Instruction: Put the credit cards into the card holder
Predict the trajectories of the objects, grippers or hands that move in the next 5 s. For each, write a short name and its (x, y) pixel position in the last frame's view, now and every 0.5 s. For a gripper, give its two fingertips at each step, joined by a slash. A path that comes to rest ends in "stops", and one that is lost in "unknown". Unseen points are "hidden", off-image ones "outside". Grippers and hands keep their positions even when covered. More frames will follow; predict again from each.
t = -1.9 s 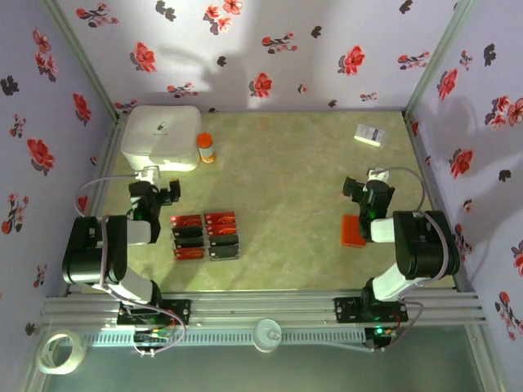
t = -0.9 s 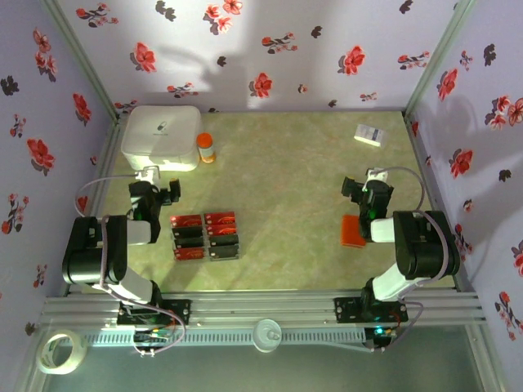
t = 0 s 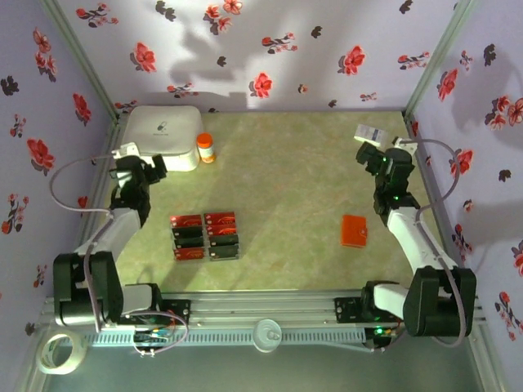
clear rack of red and black cards: (205, 236) (205, 236) (205, 236) (205, 236) (208, 233) (218, 221) (236, 200) (249, 189) (253, 186) (266, 183) (281, 179)
robot's left gripper: (124, 167)/(154, 158) (123, 210)/(147, 188) (132, 254)/(153, 230) (134, 254)/(156, 231) (138, 254)/(161, 233) (148, 246)/(172, 227) (167, 221)/(192, 207) (188, 195)/(212, 182) (185, 203)/(209, 191) (189, 204)/(214, 192) (215, 190)/(240, 180)
robot's right gripper: (370, 146)/(397, 160) (295, 180)/(321, 179) (246, 250)/(267, 230) (244, 263)/(262, 241) (241, 255)/(260, 233) (251, 232)/(273, 214) (268, 212)/(292, 200) (280, 204)/(305, 193) (285, 200)/(312, 191) (305, 193)/(332, 193) (321, 196)/(347, 203)

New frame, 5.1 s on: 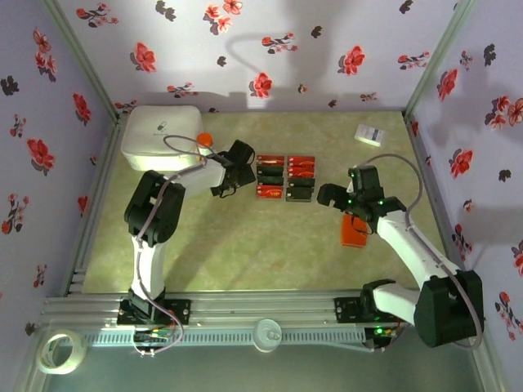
orange card holder wallet: (354, 231) (354, 231) (354, 231) (354, 231) (354, 231) (354, 231) (350, 227) (322, 210) (293, 193) (259, 179) (249, 173)
robot's left gripper: (220, 187)/(245, 178) (206, 191)/(232, 180) (213, 201)/(238, 191) (221, 198)/(246, 189) (223, 198)/(247, 188) (229, 197)/(253, 185) (234, 199)/(259, 188) (232, 191)/(257, 181) (228, 179)/(248, 165) (231, 182)/(244, 164) (227, 179)/(236, 162)
robot's right gripper: (324, 195)/(350, 203) (338, 202)/(362, 216) (358, 230)/(368, 243) (360, 235)/(367, 246) (363, 239)/(369, 248) (362, 237)/(367, 245) (361, 240)/(361, 240) (350, 221)/(350, 221) (316, 199)/(316, 199) (273, 181)/(273, 182) (263, 176)/(263, 176)

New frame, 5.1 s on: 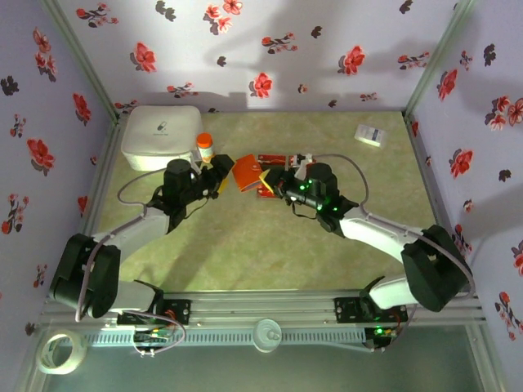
orange card holder wallet: (248, 172) (243, 174) (240, 174) (242, 178) (255, 183) (258, 184) (260, 184) (263, 181) (261, 175) (258, 170) (258, 167)
robot's left gripper: (227, 178)/(235, 162) (230, 174)/(235, 161) (233, 167)/(234, 162) (235, 167)/(235, 165) (253, 169)/(254, 168) (255, 173)/(256, 172) (257, 175)/(259, 174) (261, 169)/(262, 168) (256, 160)/(256, 159) (255, 157)/(255, 156) (255, 154)/(255, 153)
robot's right gripper: (262, 176)/(262, 176) (257, 177)/(257, 177) (254, 177)/(254, 178) (266, 181)/(273, 188) (268, 179)/(283, 181) (263, 186)/(277, 187) (300, 202)/(311, 204) (286, 187)/(302, 194) (266, 172)/(276, 177) (275, 172)/(281, 177) (278, 169)/(283, 174)

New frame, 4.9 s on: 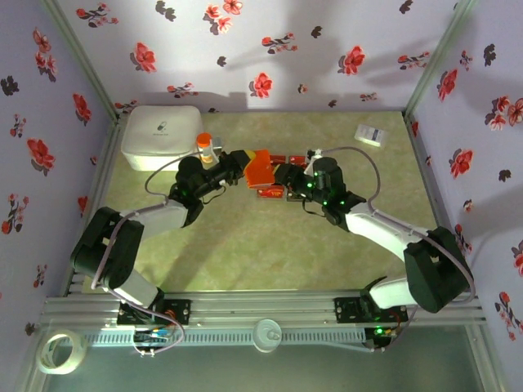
orange card holder wallet: (258, 168) (259, 164) (261, 154) (261, 148) (261, 145) (260, 146) (261, 158) (269, 179) (276, 197) (278, 202) (276, 209)
robot's left gripper: (255, 155)/(255, 154) (255, 151)/(254, 150) (255, 141)/(254, 140) (255, 135)/(255, 134) (255, 132)/(255, 131) (256, 131)/(255, 130) (257, 145)/(252, 130) (238, 166)/(237, 150) (245, 161)/(269, 153) (240, 189)/(269, 196) (230, 193)/(258, 204)
robot's right gripper: (276, 170)/(282, 175) (280, 165)/(284, 170) (276, 157)/(278, 162) (274, 150)/(274, 156) (273, 148)/(272, 150) (273, 148)/(273, 148) (273, 157)/(273, 157) (280, 179)/(280, 180) (287, 194)/(287, 195) (289, 197)/(289, 197) (291, 205)/(291, 205)

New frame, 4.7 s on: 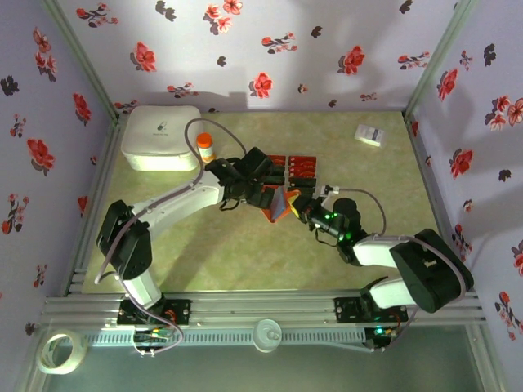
orange card holder wallet: (279, 203) (275, 212) (273, 216) (272, 216) (273, 218) (278, 222) stops
robot's left gripper: (235, 189)/(264, 198) (231, 198)/(257, 212) (231, 200)/(255, 216) (233, 199)/(257, 215) (237, 197)/(262, 212) (245, 198)/(269, 212) (248, 197)/(272, 212) (248, 199)/(271, 214) (249, 196)/(273, 211) (249, 192)/(275, 205) (246, 194)/(273, 204)
robot's right gripper: (290, 200)/(290, 200) (289, 208)/(289, 208) (283, 210)/(283, 210) (283, 210)/(283, 211) (286, 215)/(286, 215) (290, 218)/(292, 225) (304, 204)/(307, 209) (306, 222)/(307, 222) (292, 220)/(292, 220) stops

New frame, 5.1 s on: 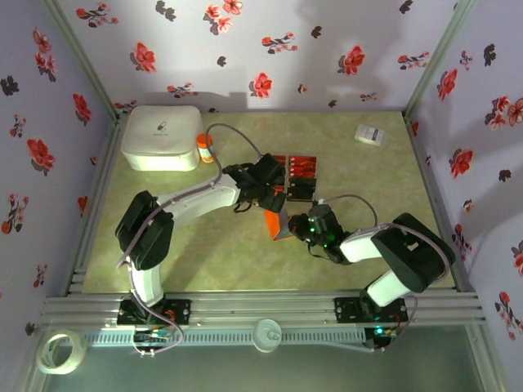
orange card holder wallet: (279, 223) (279, 223) (279, 223) (276, 224) (273, 227) (269, 228) stops
robot's left gripper: (249, 191)/(276, 201) (252, 194)/(279, 204) (248, 200)/(274, 210) (236, 207)/(263, 219) (230, 213)/(255, 228) (231, 213)/(253, 230) (230, 206)/(250, 225) stops
robot's right gripper: (289, 222)/(289, 223) (289, 222)/(289, 222) (289, 222)/(289, 222) (289, 222)/(289, 222) (290, 222)/(291, 223) (296, 222)/(297, 222) (296, 214)/(304, 219) (284, 212)/(298, 218) (279, 210)/(294, 215) (285, 213)/(291, 215) (294, 220)/(294, 220)

